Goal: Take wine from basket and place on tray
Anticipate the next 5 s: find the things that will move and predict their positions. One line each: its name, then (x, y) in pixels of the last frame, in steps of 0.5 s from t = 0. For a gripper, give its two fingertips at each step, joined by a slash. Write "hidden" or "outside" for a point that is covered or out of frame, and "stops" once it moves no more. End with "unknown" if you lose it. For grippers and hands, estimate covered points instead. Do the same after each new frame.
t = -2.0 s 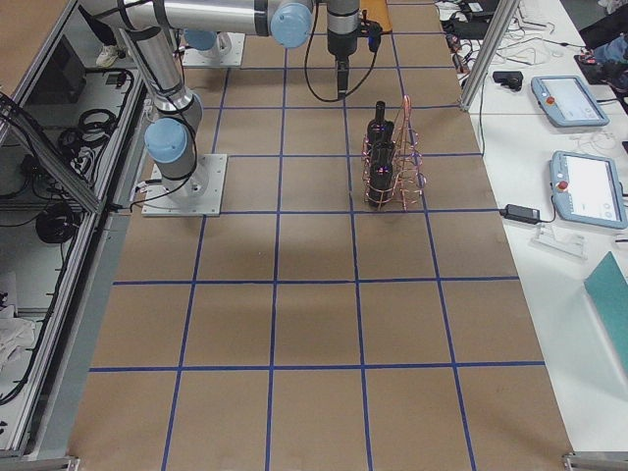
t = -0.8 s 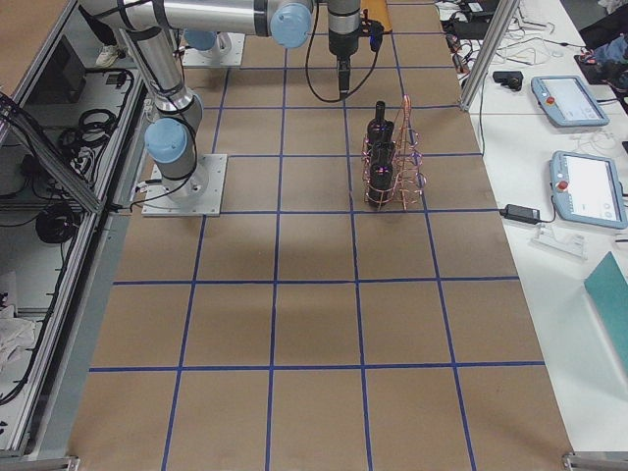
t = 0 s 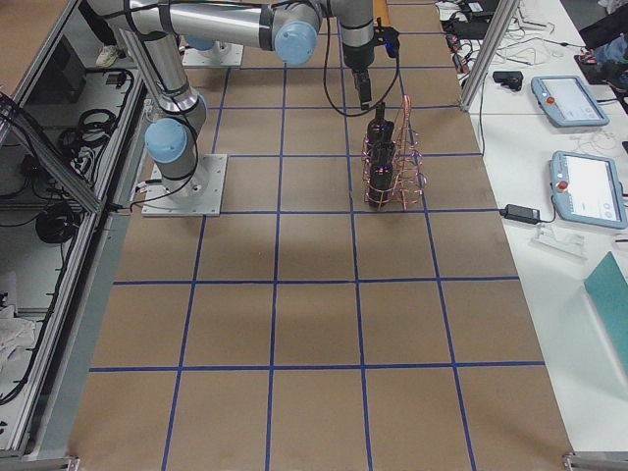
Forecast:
dark wine bottle: (381, 157) (381, 157) (381, 157) (381, 157) (381, 157) (381, 157) (381, 157) (381, 157) (383, 151) (377, 141) (367, 128)
robot's right gripper: (361, 90)/(366, 110) (378, 110)/(386, 129) (384, 120)/(391, 136) (388, 123)/(394, 138) (385, 131)/(391, 143) (385, 131)/(390, 143) (384, 133)/(388, 142) (383, 134)/(386, 141) (383, 132)/(386, 139) (386, 119)/(389, 127) (371, 98)/(374, 106)

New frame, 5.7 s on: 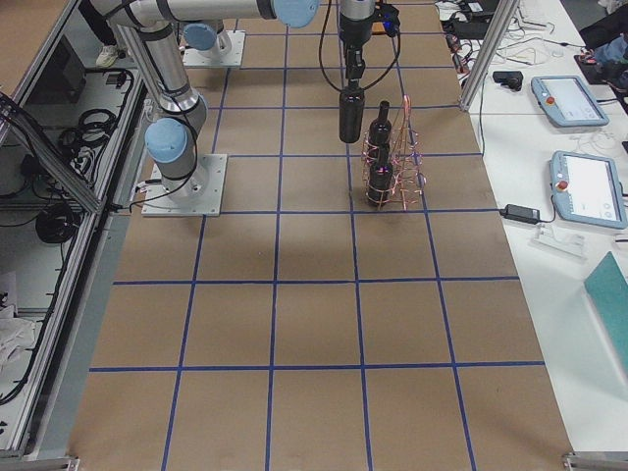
dark wine bottle: (351, 109) (346, 93) (340, 76) (332, 68) (321, 68) (316, 69) stops
robot's left gripper: outside outside outside outside outside outside outside outside (325, 5)/(326, 18) (321, 24)/(320, 38) (317, 31)/(317, 45)
robot's right gripper: (350, 79)/(352, 86) (344, 62)/(345, 69) (342, 46)/(343, 53) (329, 43)/(329, 48) (319, 47)/(318, 52) (314, 46)/(314, 52) (327, 36)/(327, 51) (358, 46)/(359, 63) (370, 62)/(373, 79) (368, 71)/(372, 89) (366, 72)/(370, 90)

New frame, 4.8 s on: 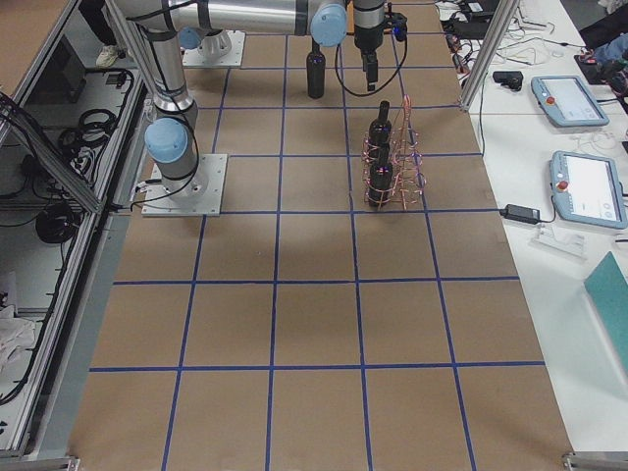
dark wine bottle: (316, 69) (316, 69) (316, 69) (316, 69) (316, 69) (320, 63) (329, 51) (338, 40) (351, 22) (360, 8) (364, 4)
robot's left gripper: (319, 27)/(318, 42) (316, 33)/(317, 48) (317, 38)/(318, 52) (317, 40)/(320, 52) (315, 42)/(317, 52) (312, 44)/(314, 52) (314, 43)/(315, 48) (334, 9)/(334, 14) outside outside outside
robot's right gripper: (367, 72)/(371, 90) (364, 72)/(367, 90) (352, 72)/(355, 90) (343, 69)/(344, 88) stops

